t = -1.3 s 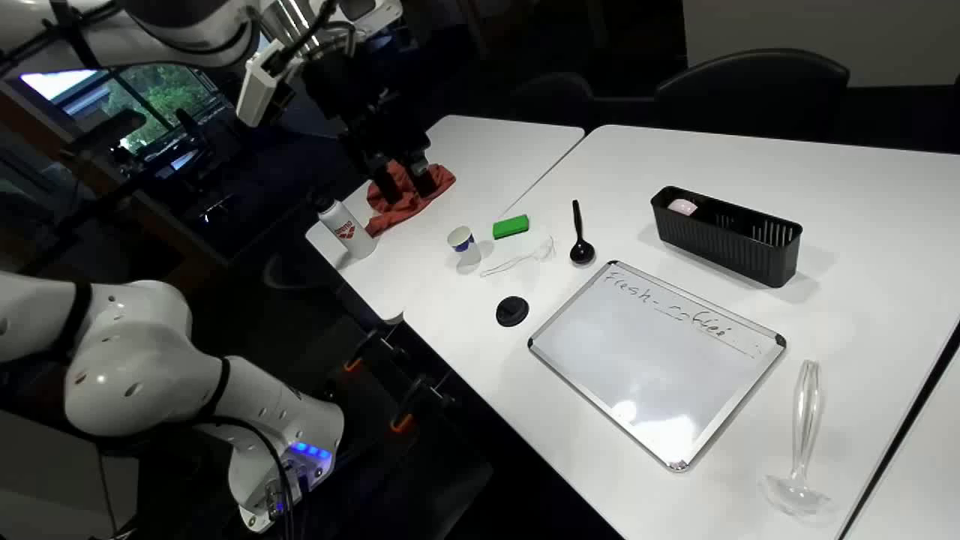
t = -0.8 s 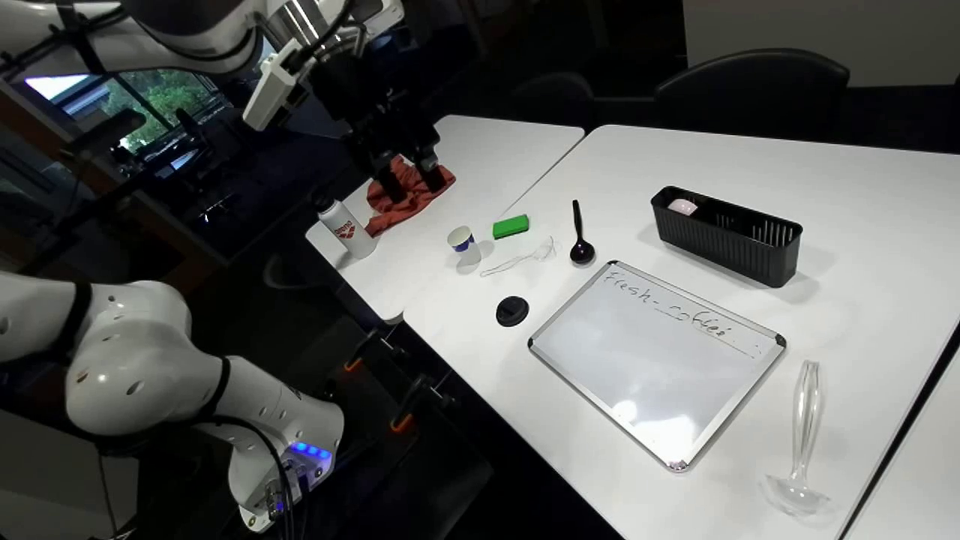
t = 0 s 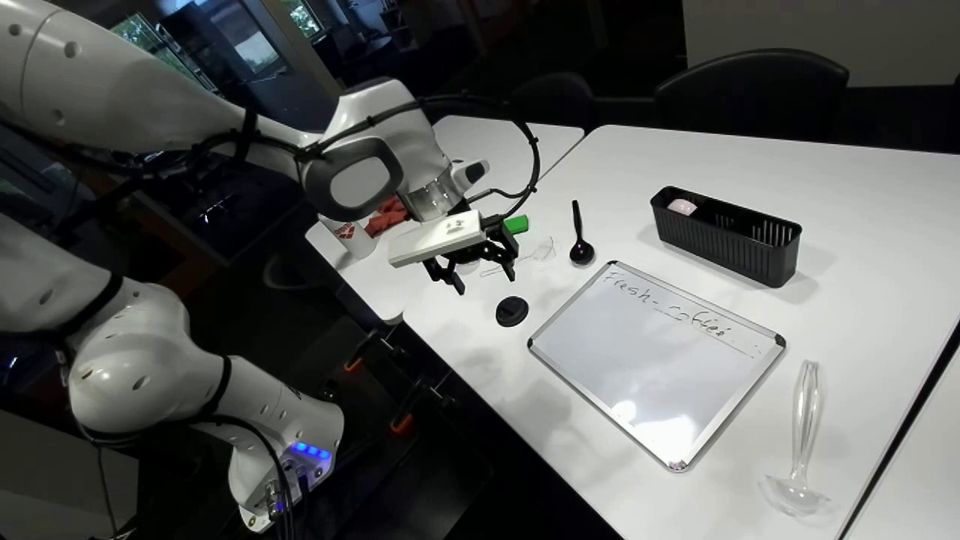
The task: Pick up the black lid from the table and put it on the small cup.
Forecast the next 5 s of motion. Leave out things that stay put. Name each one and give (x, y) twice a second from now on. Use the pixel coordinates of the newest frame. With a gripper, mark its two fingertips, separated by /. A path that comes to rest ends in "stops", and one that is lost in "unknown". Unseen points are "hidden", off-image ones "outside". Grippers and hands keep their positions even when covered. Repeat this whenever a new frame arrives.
black round lid: (511, 310) (511, 310) (511, 310) (511, 310) (511, 310) (511, 310) (511, 310) (513, 309) (510, 302) (494, 281) (476, 257)
gripper: (512, 275)/(466, 289) (513, 272)/(467, 286) (508, 287)/(467, 297) (518, 301)/(480, 310) (526, 302)/(490, 312) (525, 301)/(491, 314) (526, 299)/(493, 313) (527, 302)/(500, 314) (524, 300)/(503, 310) (512, 271)/(489, 286) (490, 243)/(470, 259)

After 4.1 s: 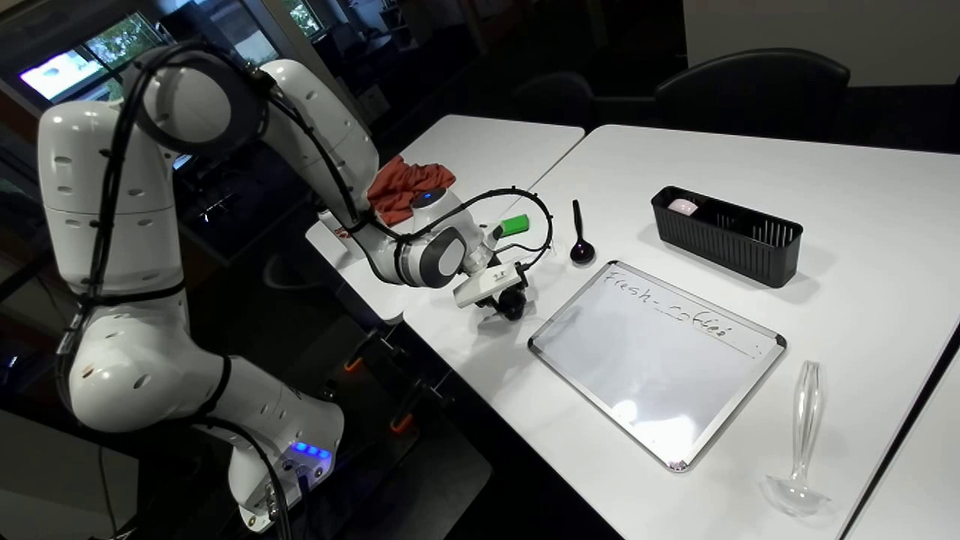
black round lid: (510, 301) (492, 277) (473, 253) (456, 231) stops
gripper: (523, 298)/(501, 309) (510, 266)/(487, 281) (487, 240)/(466, 256) (465, 220)/(445, 237) (464, 213)/(444, 230) (463, 218)/(443, 234) stops

